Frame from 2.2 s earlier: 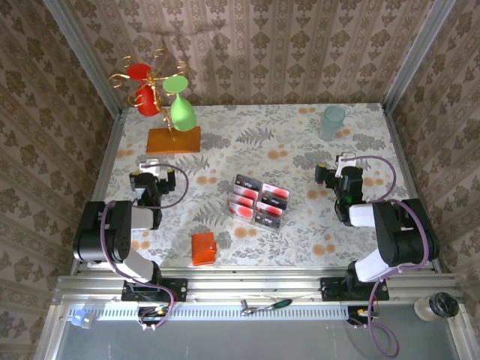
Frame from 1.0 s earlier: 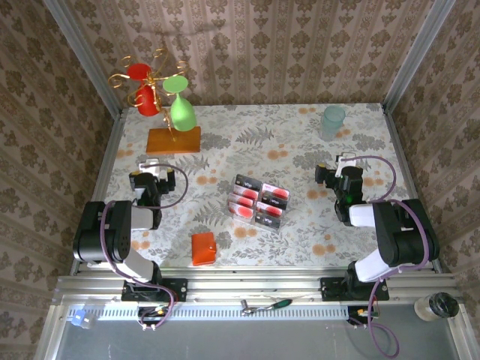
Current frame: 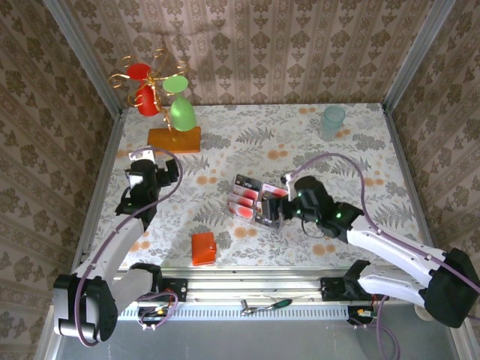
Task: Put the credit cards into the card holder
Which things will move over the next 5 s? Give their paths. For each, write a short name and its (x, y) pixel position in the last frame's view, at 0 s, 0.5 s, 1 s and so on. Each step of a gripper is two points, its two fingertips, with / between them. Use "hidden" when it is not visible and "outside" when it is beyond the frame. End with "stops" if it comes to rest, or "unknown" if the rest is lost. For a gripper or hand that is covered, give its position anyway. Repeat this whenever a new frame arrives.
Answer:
orange card holder wallet: (203, 248) (203, 248) (203, 248) (203, 248) (203, 248) (203, 248) (203, 248) (203, 248) (203, 248) (205, 241) (220, 209)
clear stand with credit cards: (258, 203) (258, 203) (259, 199) (263, 190) (271, 174) (273, 169) stops
robot's left gripper: (140, 167)/(168, 161) (145, 172)/(172, 164) (145, 174)/(172, 167) (144, 174)/(171, 166) (144, 174)/(171, 167) (147, 176)/(174, 168) (151, 179)/(178, 172) (154, 179)/(181, 174) (155, 180)/(182, 174) (155, 180)/(182, 174) (172, 181)/(196, 174)
robot's right gripper: (264, 203)/(282, 197) (243, 241)/(260, 233) (232, 231)/(250, 224) (233, 215)/(251, 210) (239, 190)/(258, 187) (236, 188)/(252, 185) (229, 237)/(240, 236) (218, 249)/(226, 250) (211, 257)/(218, 258) (211, 256)/(211, 256) (224, 210)/(225, 211)

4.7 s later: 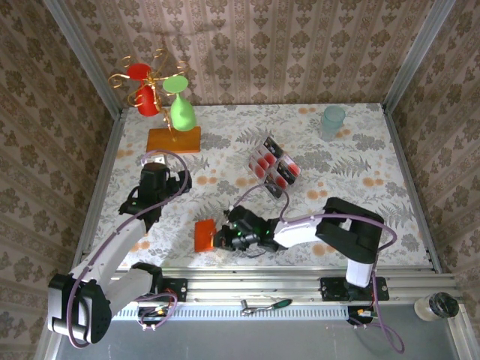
orange card holder wallet: (205, 236) (229, 191) (231, 186) (229, 184) (229, 183) (227, 184) (227, 186) (228, 187) (227, 182) (227, 174) (228, 172)
robot's left gripper: (157, 180)/(183, 174) (186, 181)/(206, 173) (210, 176)/(223, 166) (224, 175)/(232, 166) (226, 171)/(229, 167) (224, 167)/(225, 166) (224, 167)/(225, 166) (224, 174)/(225, 172) (219, 165)/(220, 163) (219, 158)/(220, 157) (220, 156)/(221, 155)
robot's right gripper: (213, 243)/(213, 243) (233, 199)/(233, 199) (236, 193)/(236, 193) (234, 190)/(234, 190) (236, 192)/(236, 192) (247, 188)/(254, 192) (230, 182)/(245, 182) (243, 194)/(254, 194) (253, 193)/(267, 195) (233, 171)/(245, 176) (241, 173)/(247, 177)

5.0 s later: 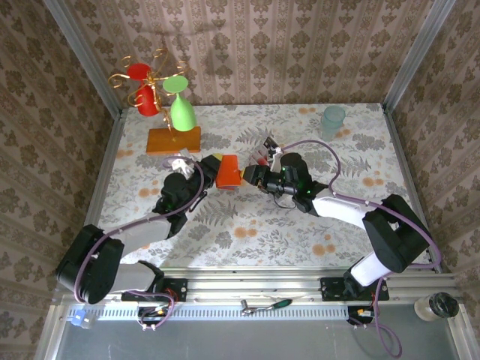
orange card holder wallet: (228, 172) (232, 167) (234, 162) (236, 157) (238, 161) (240, 179) (243, 190) (246, 200) (244, 205) (245, 215) (242, 218)
robot's left gripper: (220, 156)/(221, 155) (223, 153)/(223, 151) (228, 144)/(228, 143) (226, 142)/(226, 141) (228, 145)/(228, 143) (219, 168)/(222, 161) (221, 158)/(231, 153) (222, 190)/(238, 191) (219, 197)/(230, 199) (220, 205)/(230, 208) (221, 208)/(228, 210)
robot's right gripper: (241, 173)/(247, 177) (243, 168)/(246, 172) (245, 163)/(247, 168) (245, 159)/(245, 162) (246, 162)/(246, 162) (249, 176)/(249, 177) (251, 185)/(251, 185) (251, 194)/(251, 194) (254, 202)/(254, 202) (258, 212)/(258, 212) (263, 210)/(267, 214)

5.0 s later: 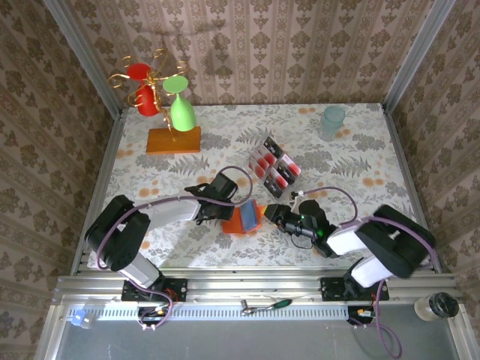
robot's left gripper: (221, 208)/(228, 210) (225, 201)/(232, 203) (225, 201)/(232, 203) (225, 197)/(233, 200) (229, 193)/(239, 191) (232, 205)/(240, 201) (232, 208)/(240, 206) (238, 212)/(245, 212) (242, 214)/(248, 215) stops
robot's right gripper: (263, 210)/(267, 214) (269, 205)/(272, 206) (247, 214)/(249, 215) (238, 220)/(240, 220) (235, 218)/(237, 219) (236, 218)/(237, 219) (248, 216)/(249, 217) (254, 216)/(255, 217) (259, 191)/(260, 192) (252, 186)/(254, 187) (256, 175)/(258, 175)

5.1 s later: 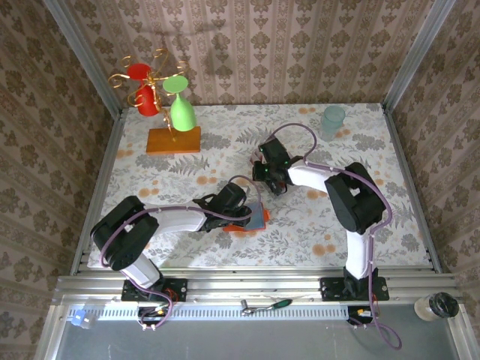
robot's right gripper: (256, 172)/(257, 172) (262, 166)/(263, 166) (258, 187)/(266, 187) (261, 212)/(271, 212) (267, 211)/(268, 211) (270, 216)/(270, 216) (277, 219)/(277, 219) (279, 219)/(280, 219) (279, 217)/(280, 217) (282, 216)/(283, 216) (283, 217)/(288, 217)

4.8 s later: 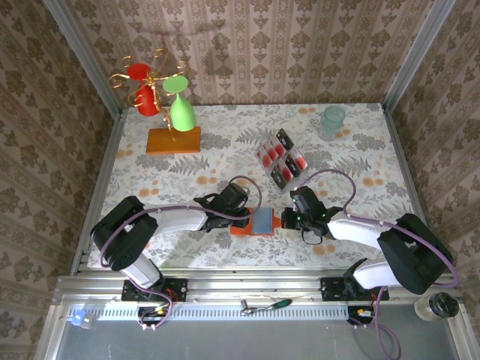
robot's left gripper: (241, 215)/(246, 216) (242, 213)/(247, 215) (243, 213)/(248, 214) (247, 213)/(252, 215) (247, 212)/(254, 214) (248, 213)/(257, 216) (248, 215)/(255, 218) (248, 217)/(253, 219) stops
robot's right gripper: (284, 218)/(284, 218) (281, 208)/(286, 209) (264, 212)/(267, 212) (269, 212)/(271, 213) (270, 212)/(273, 212) (268, 213)/(270, 213) (266, 213)/(269, 213) (261, 207)/(270, 209) (264, 211)/(271, 213) (263, 212)/(268, 214) (256, 209)/(264, 212)

